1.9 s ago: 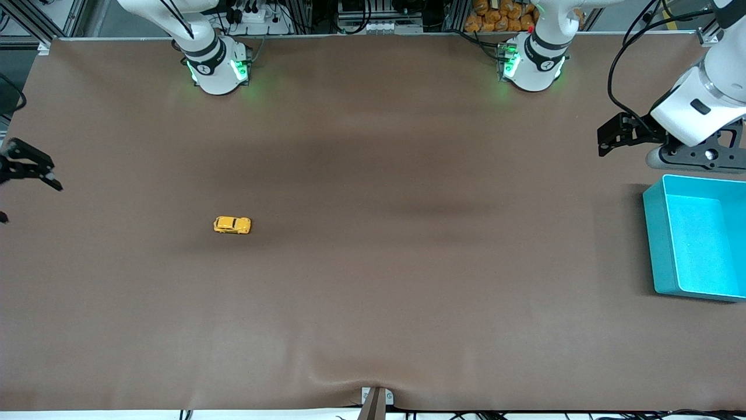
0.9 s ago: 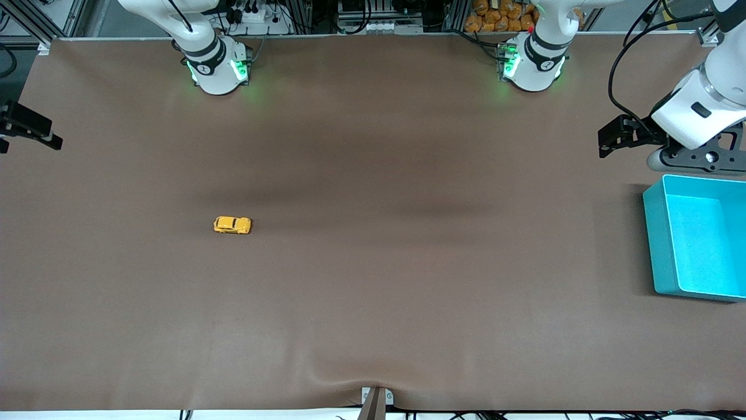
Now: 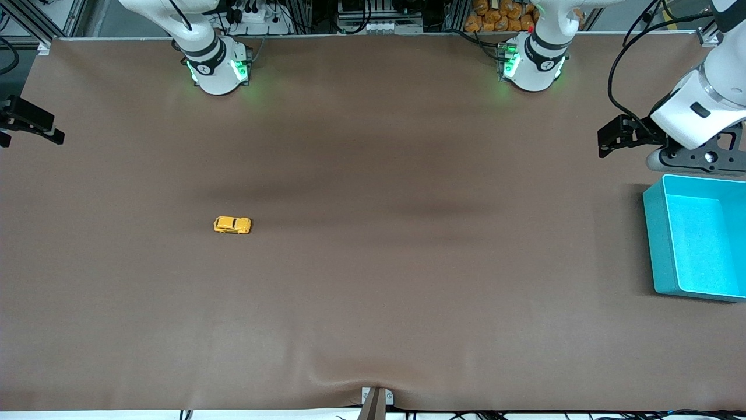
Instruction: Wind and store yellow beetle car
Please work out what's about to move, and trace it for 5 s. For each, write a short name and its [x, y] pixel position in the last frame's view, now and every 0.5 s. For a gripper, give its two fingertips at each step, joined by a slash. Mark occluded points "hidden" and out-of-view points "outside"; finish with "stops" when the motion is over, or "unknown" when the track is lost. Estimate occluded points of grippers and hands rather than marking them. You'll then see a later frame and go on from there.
robot's right gripper: [11, 143]/[61, 140] [11, 147]/[61, 145] [8, 148]/[57, 150] [9, 148]/[58, 151] [7, 143]/[57, 147] [11, 142]/[61, 145] [14, 141]/[63, 144] [18, 142]/[67, 144] [29, 146]/[78, 147] [42, 150]/[90, 150] [45, 150]/[93, 150]

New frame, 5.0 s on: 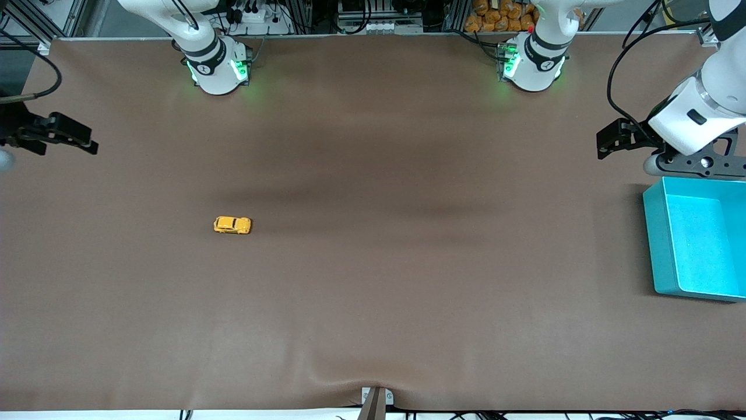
yellow beetle toy car: [232, 225] [232, 225] [232, 225] [232, 225] [232, 225] [232, 225] [232, 225] [232, 225] [229, 225] [219, 225] [202, 226]
robot's right gripper: [47, 150]/[95, 149] [87, 163]/[132, 151] [150, 217]/[180, 190] [191, 224]/[208, 193] [217, 226]/[228, 196] [228, 234]/[232, 208] [229, 235]/[232, 213] [230, 232]/[232, 218] [227, 232]/[229, 219] [215, 232]/[217, 219] [198, 233]/[200, 219]

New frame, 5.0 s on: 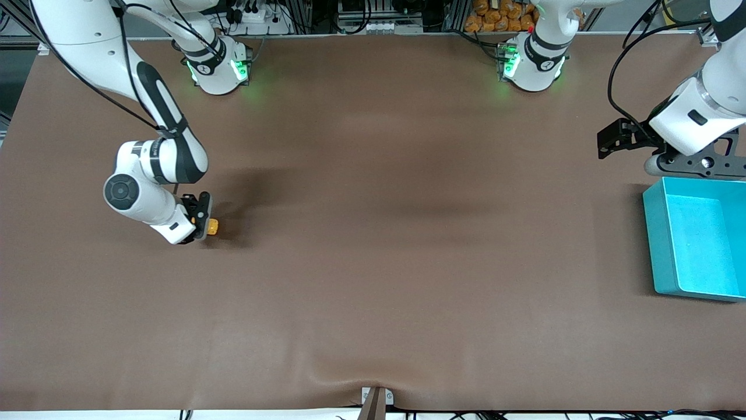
yellow beetle toy car: [200, 226] [181, 226] [165, 226] [212, 230] [320, 230] [465, 230] [611, 229] [620, 229] stops
robot's left gripper: [602, 154]/[651, 158] [602, 154]/[651, 158] [602, 154]/[651, 158] [602, 154]/[651, 158] [603, 154]/[651, 158] [603, 154]/[651, 158] [601, 156]/[650, 159] [592, 170]/[637, 166] [588, 202]/[623, 184] [603, 219]/[626, 193] [632, 228]/[648, 197]
robot's right gripper: [197, 233]/[199, 219] [176, 233]/[178, 219] [162, 233]/[164, 219] [123, 244]/[129, 213] [71, 234]/[82, 201] [16, 230]/[34, 193] outside/[12, 182] outside outside outside/[1, 169] outside/[4, 171]

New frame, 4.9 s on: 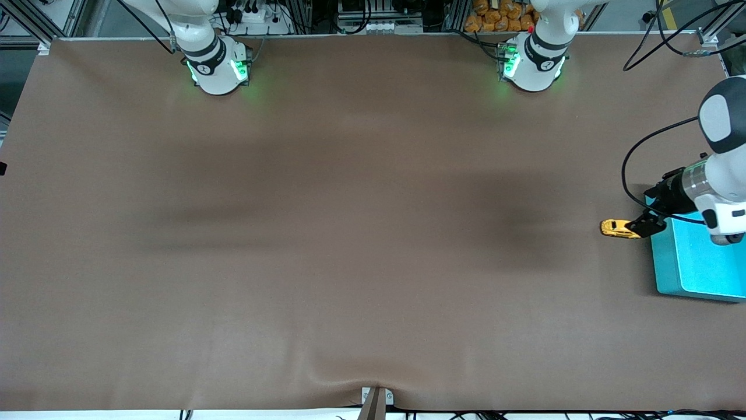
robot's left gripper: [629, 226]/[646, 196] [640, 237]/[649, 203] [659, 239]/[665, 205] [676, 239]/[679, 204] [704, 238]/[701, 203] [722, 242]/[715, 207] [733, 245]/[721, 210] [712, 256]/[697, 221] [665, 250]/[656, 217] [637, 246]/[633, 215] [638, 235]/[636, 205]
robot's right gripper: outside/[2, 171] outside/[8, 168] outside/[13, 122] outside/[27, 114] outside/[31, 111] outside/[40, 109] stops

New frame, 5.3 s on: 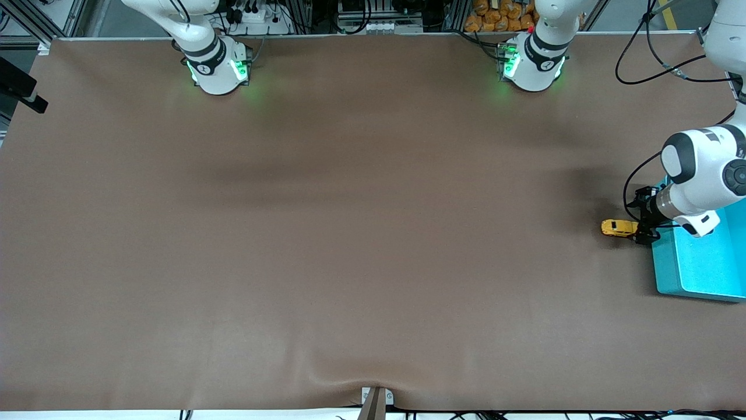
yellow beetle toy car: [620, 229] [620, 229] [617, 227] [606, 228] [619, 220] [655, 216] [683, 210] [705, 201] [722, 210] [722, 218] [716, 224]
robot's left gripper: [631, 236]/[630, 207] [627, 237]/[626, 212] [625, 234]/[625, 221] [606, 236]/[609, 222] [623, 230]/[630, 217] [652, 223]/[663, 213] [681, 215]/[695, 207] [699, 205]/[715, 200] [715, 213]/[733, 211] [715, 228]/[732, 228] [705, 230]/[722, 230]
robot's right gripper: outside/[44, 109] outside/[47, 112] outside/[46, 112] [19, 114]/[70, 115] [41, 132]/[88, 133] [46, 138]/[93, 138] [48, 144]/[94, 145] [52, 155]/[98, 155] stops

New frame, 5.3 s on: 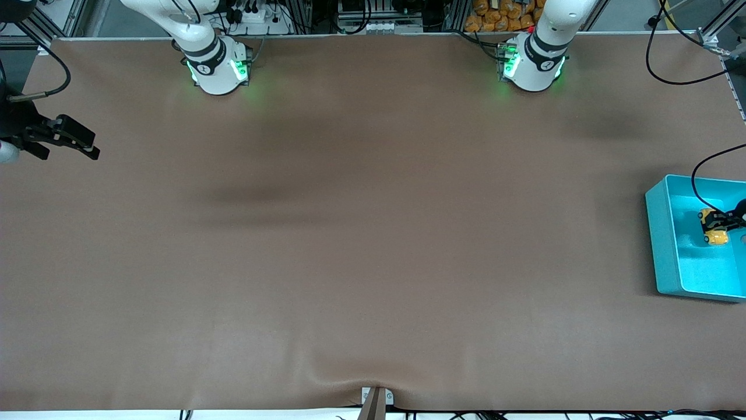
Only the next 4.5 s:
robot's left gripper: [707, 228]/[724, 228] [721, 230]/outside [733, 225]/outside [714, 217]/outside [649, 214]/[692, 207] [628, 182]/[676, 176] [625, 153]/[675, 151] [628, 142]/[678, 140] [626, 138]/[674, 136] [622, 138]/[670, 135]

